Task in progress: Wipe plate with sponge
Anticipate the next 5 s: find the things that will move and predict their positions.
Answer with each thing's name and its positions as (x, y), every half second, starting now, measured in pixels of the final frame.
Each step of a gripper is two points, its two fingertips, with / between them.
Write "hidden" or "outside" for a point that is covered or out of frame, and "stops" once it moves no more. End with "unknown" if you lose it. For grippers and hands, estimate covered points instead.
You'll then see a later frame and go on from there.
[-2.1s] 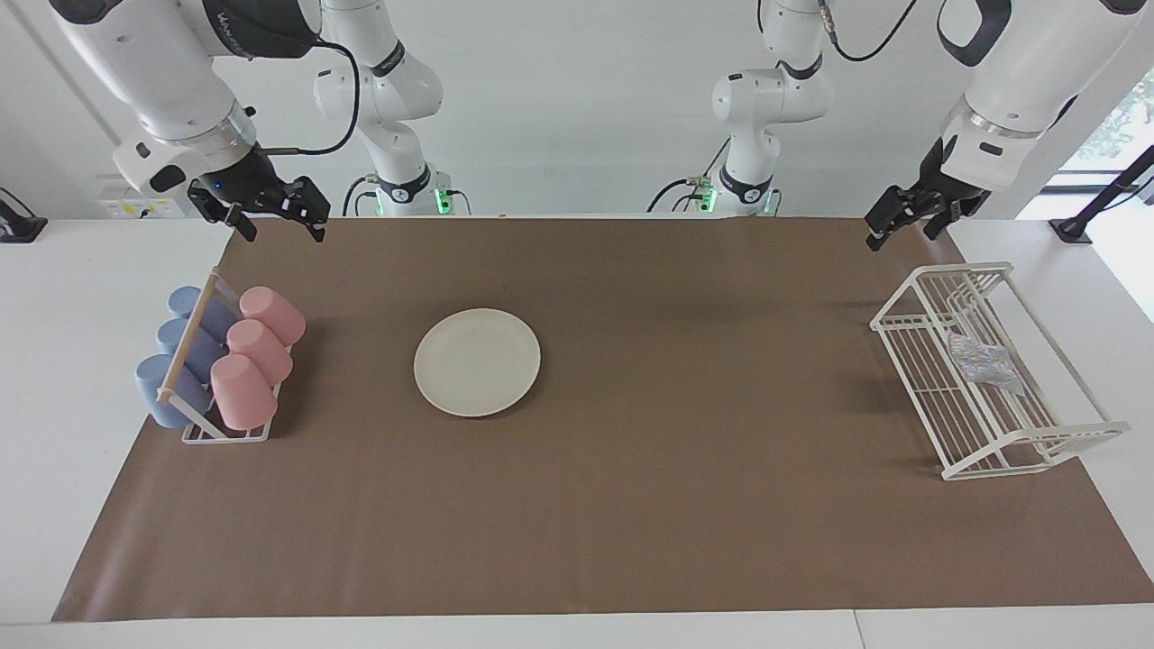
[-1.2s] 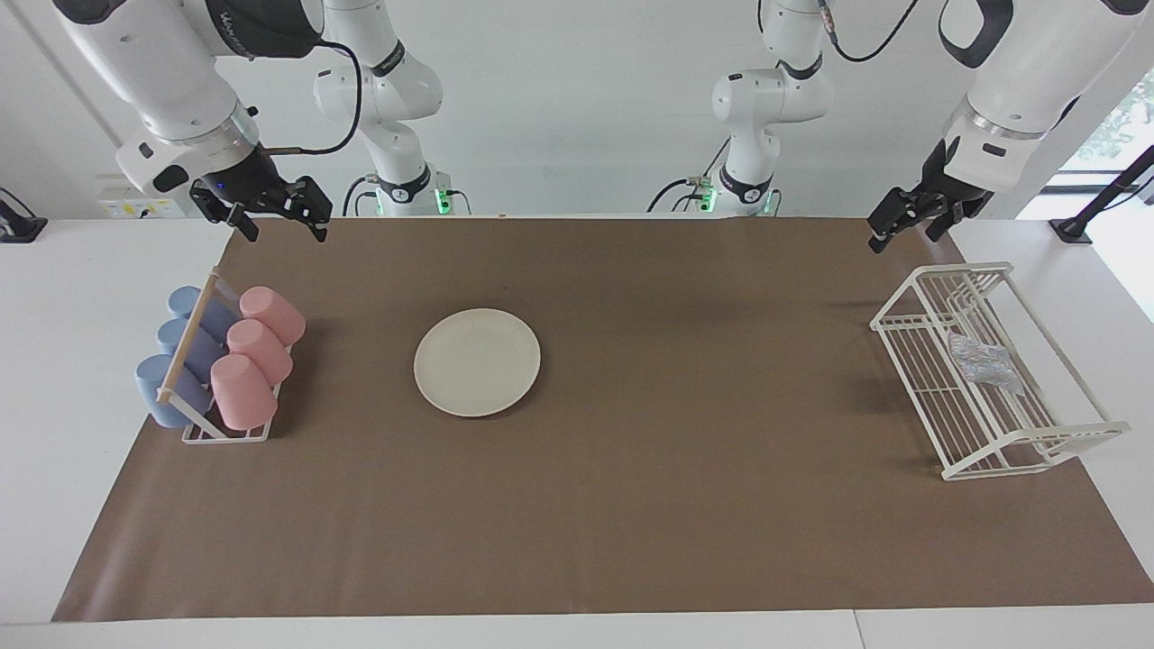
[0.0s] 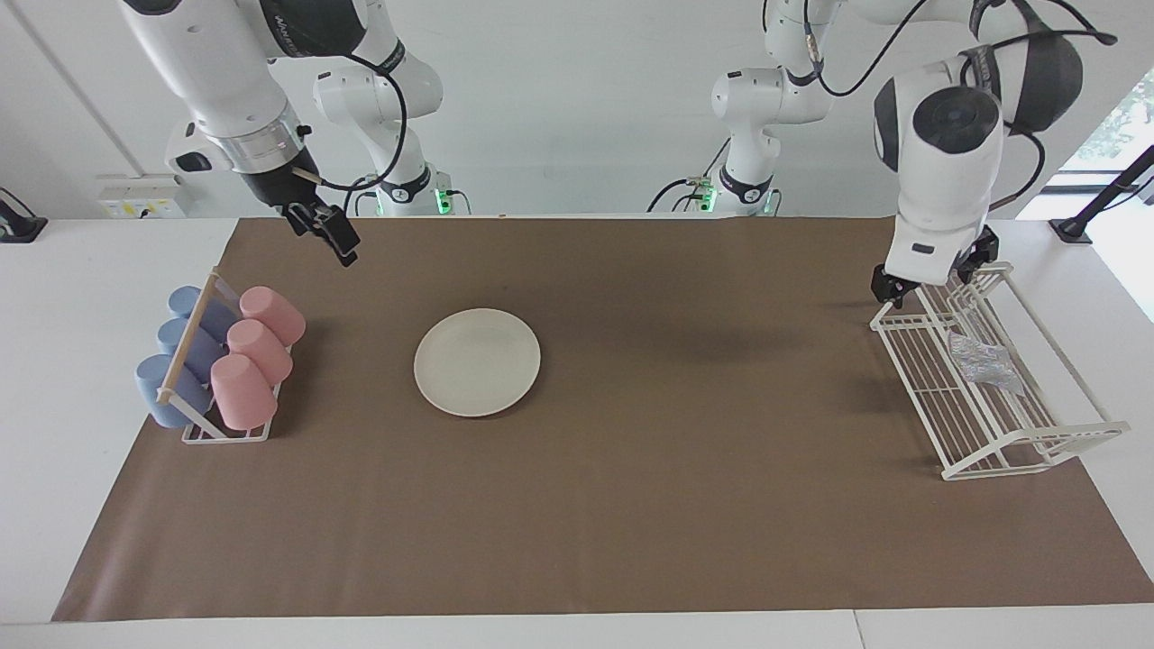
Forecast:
silver mesh sponge: (984, 362) (984, 362) (984, 362) (988, 366) (1002, 370) (944, 349) (872, 318) (796, 302) (728, 298) (685, 295) (676, 293)
robot's left gripper: (900, 302)/(962, 279) (922, 362)/(983, 341) (934, 372)/(994, 352) (957, 369)/(985, 360) (977, 367)/(981, 365) (968, 334)/(973, 332) (878, 310)/(881, 310) (805, 297)/(805, 297) (751, 294)/(751, 295) (693, 288)/(693, 290) (694, 287)/(694, 288)
robot's right gripper: (306, 233)/(349, 261) (411, 238)/(415, 283) (491, 241)/(487, 286) (524, 271)/(521, 317) (583, 306)/(578, 356) (604, 318)/(602, 367) (621, 277)/(626, 323) (620, 268)/(626, 315) (625, 264)/(632, 311) (633, 259)/(642, 304) (639, 261)/(648, 305)

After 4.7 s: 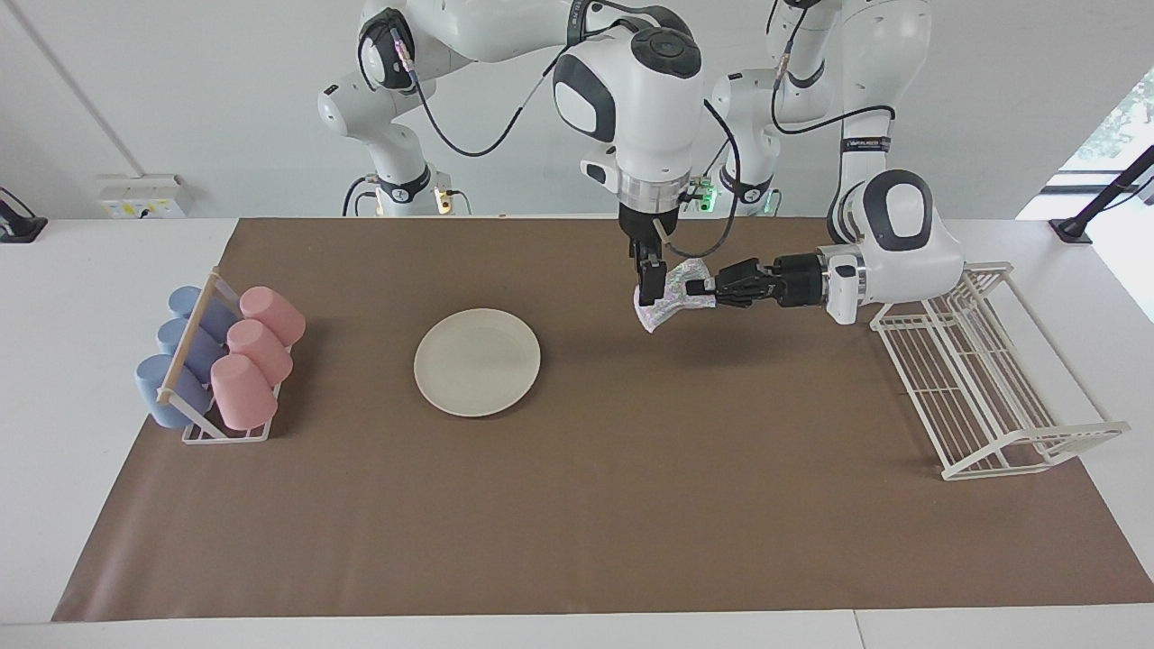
silver mesh sponge: (674, 294) (677, 293) (677, 291) (676, 289) (677, 288) (677, 287) (652, 302) (590, 328) (535, 343) (503, 347) (470, 350)
robot's left gripper: (691, 288)/(691, 289) (698, 285)/(697, 287) (696, 283)/(695, 285) (696, 283)/(695, 284) (695, 281)/(694, 282) (693, 278)/(693, 280) (700, 266)/(695, 282) (715, 261)/(711, 287) (746, 264)/(752, 290) (781, 262)/(812, 277) (839, 253)/(891, 254)
robot's right gripper: (637, 258)/(646, 303) (639, 261)/(649, 305) (647, 263)/(657, 307) (658, 256)/(670, 297) (664, 273)/(671, 297) (668, 286)/(670, 290) (657, 295)/(658, 298) (578, 331)/(579, 335) (507, 355)/(508, 358) (495, 349)/(496, 352) (464, 357)/(465, 360)

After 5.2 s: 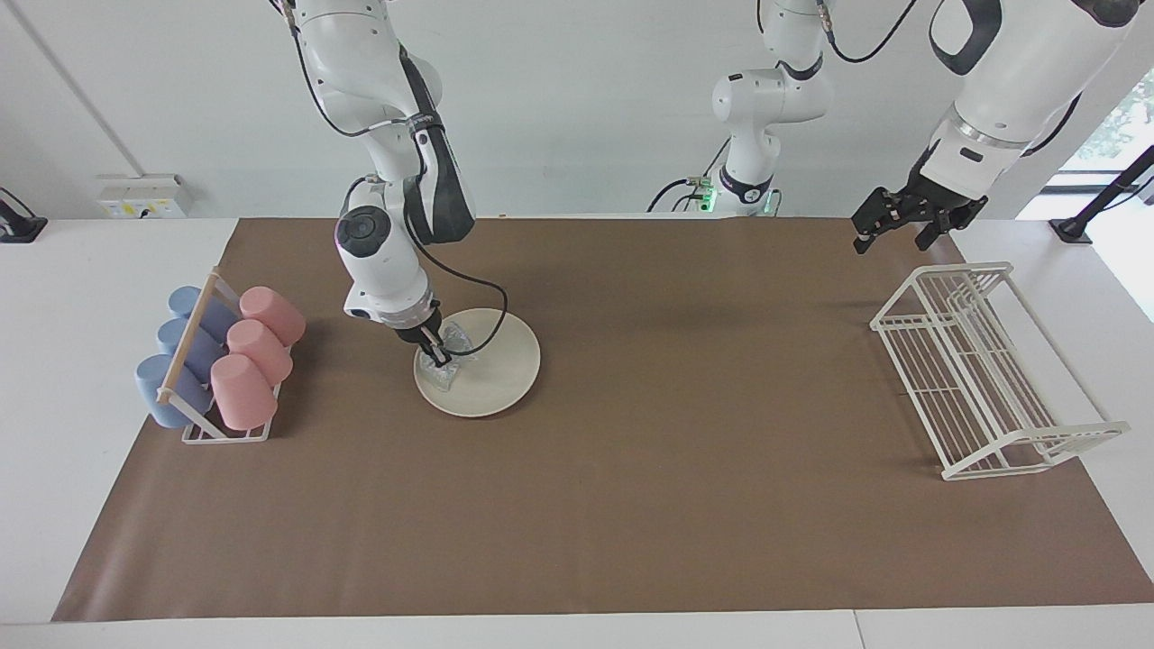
silver mesh sponge: (444, 355) (494, 349) (511, 346) (468, 360) (489, 354) (535, 340) (480, 360) (495, 348) (529, 308) (574, 277) (602, 264)
robot's left gripper: (862, 247)/(919, 244) (848, 242)/(907, 239) (855, 243)/(914, 239) (855, 243)/(914, 239) (855, 242)/(914, 239) (853, 242)/(912, 239) (845, 242)/(901, 240) (834, 240)/(885, 240) (827, 240)/(862, 246) (768, 252)/(782, 269) (696, 269)/(704, 290)
robot's right gripper: (441, 361)/(443, 364) (486, 352)/(488, 355) (509, 349)/(510, 352) (461, 366)/(463, 368) (481, 358)/(482, 361) (530, 343)/(532, 346) (477, 366)/(478, 369) (482, 360)/(483, 362) (513, 318)/(515, 321) (565, 282)/(566, 285) (593, 262)/(594, 265)

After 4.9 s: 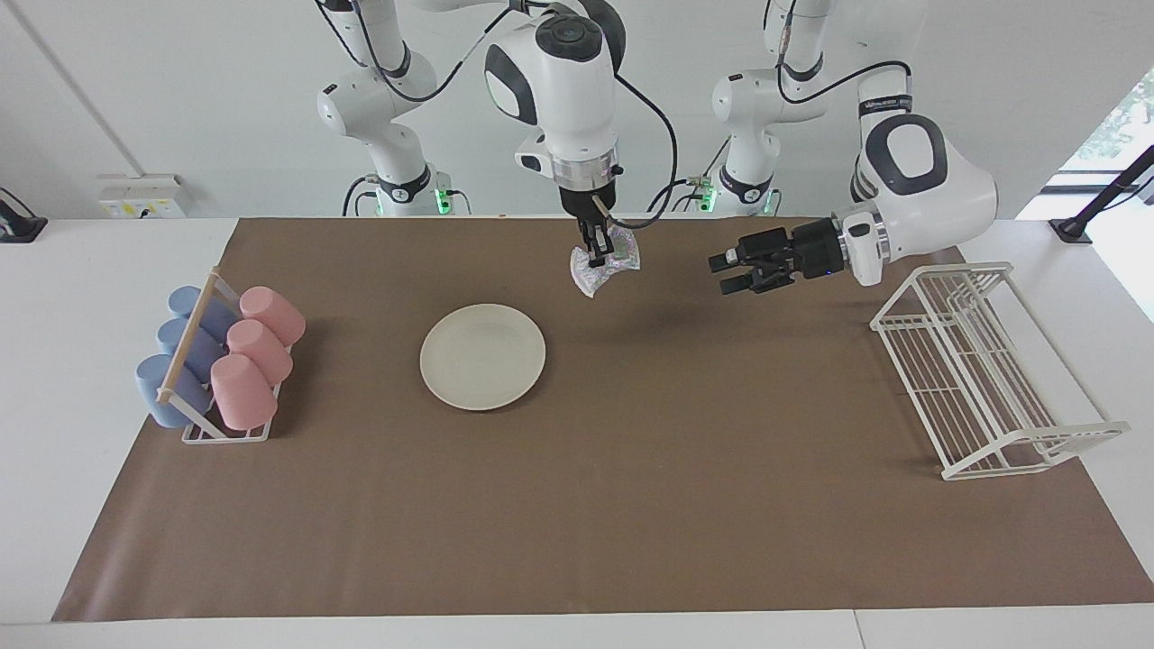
silver mesh sponge: (604, 261) (597, 271) (599, 272) (599, 272) (599, 272) (602, 273) (617, 278) (651, 287) (726, 298) (812, 298) (922, 297)
robot's left gripper: (712, 265)/(722, 287) (671, 266)/(678, 288) (627, 259)/(641, 283) (623, 257)/(635, 277) (622, 261)/(625, 265) (623, 262)/(624, 263) (627, 264)/(628, 264) (671, 279)/(672, 279) (736, 287)/(738, 287) (814, 278)/(817, 278) (906, 280)/(909, 279)
robot's right gripper: (596, 262)/(597, 265) (588, 274)/(589, 278) (591, 274)/(592, 277) (591, 274)/(592, 277) (591, 274)/(592, 278) (590, 273)/(593, 279) (572, 259)/(596, 294) (465, 265)/(512, 292) (340, 241)/(397, 256) (267, 227)/(332, 234) (261, 229)/(325, 237)

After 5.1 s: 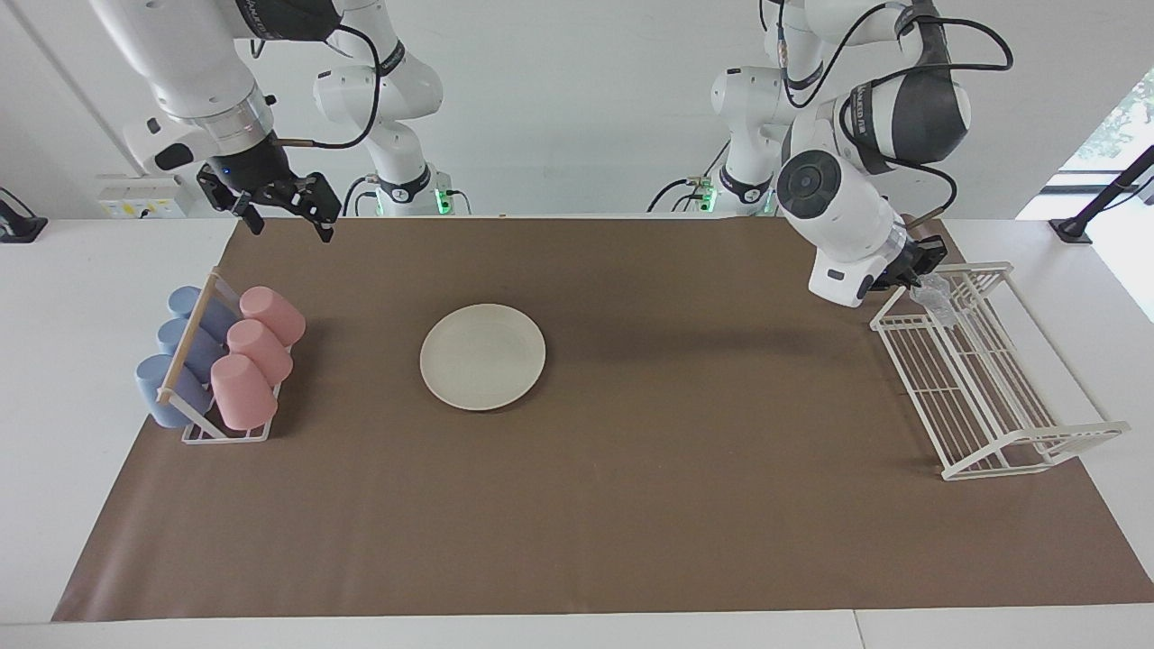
silver mesh sponge: (934, 297) (988, 333) (995, 352) (991, 360) stops
robot's left gripper: (915, 282)/(917, 282) (970, 322)/(973, 321) (978, 343)/(980, 342) (968, 352)/(971, 351) (949, 363)/(992, 341) (921, 368)/(977, 338) (919, 350)/(971, 316) (907, 259)/(960, 239) (863, 241)/(917, 231) stops
robot's right gripper: (262, 230)/(326, 237) (267, 232)/(331, 239) (234, 233)/(298, 239) (229, 232)/(293, 239) stops

